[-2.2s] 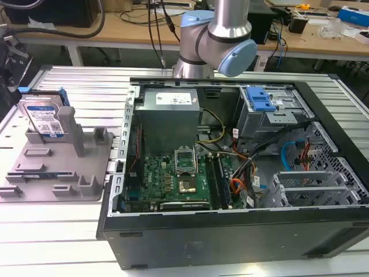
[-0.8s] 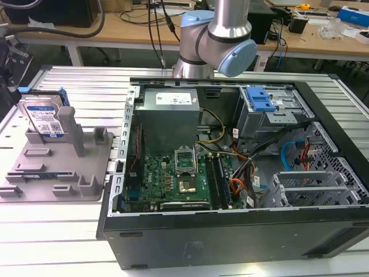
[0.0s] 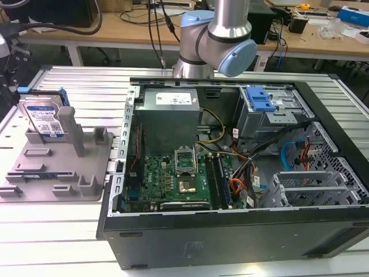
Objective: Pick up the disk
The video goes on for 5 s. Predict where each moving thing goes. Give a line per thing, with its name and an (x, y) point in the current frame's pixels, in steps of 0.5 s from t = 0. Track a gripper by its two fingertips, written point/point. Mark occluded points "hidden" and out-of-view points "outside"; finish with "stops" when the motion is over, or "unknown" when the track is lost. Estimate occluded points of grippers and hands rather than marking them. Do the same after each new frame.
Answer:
gripper: outside outside outside (2, 101)/outside (9, 98)/outside (9, 99)/outside (9, 100)/outside (9, 100)/outside (9, 101)/outside stops

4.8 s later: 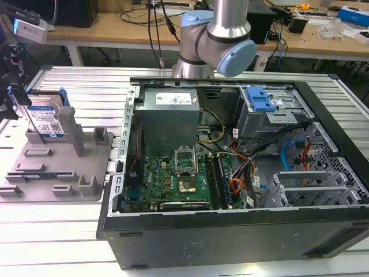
gripper: (11, 103)/outside (16, 95)/(3, 108) (21, 88)/(9, 100) (27, 80)/(16, 90) (25, 77)/(13, 87) (15, 78)/(3, 88) (14, 78)/(4, 88) (13, 79)/(2, 90) (14, 82)/(4, 93) (15, 84)/(5, 95) (16, 87)/(6, 97)

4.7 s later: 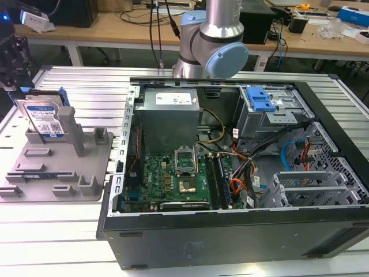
gripper: (15, 85)/(6, 96) (16, 87)/(6, 97) (17, 88)/(8, 99) (19, 90)/(10, 101) (20, 91)/(11, 102) (19, 92)/(10, 103) (19, 93)/(10, 104) stops

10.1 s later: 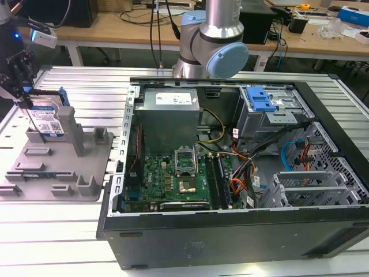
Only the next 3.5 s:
hard disk in blue caddy: (46, 115) (42, 107) (38, 99) (34, 91) (31, 82) (25, 71) (19, 58) (14, 48)
gripper: (20, 98)/(14, 106) (19, 96)/(12, 104) (14, 89)/(7, 96) (7, 76)/outside outside outside outside outside

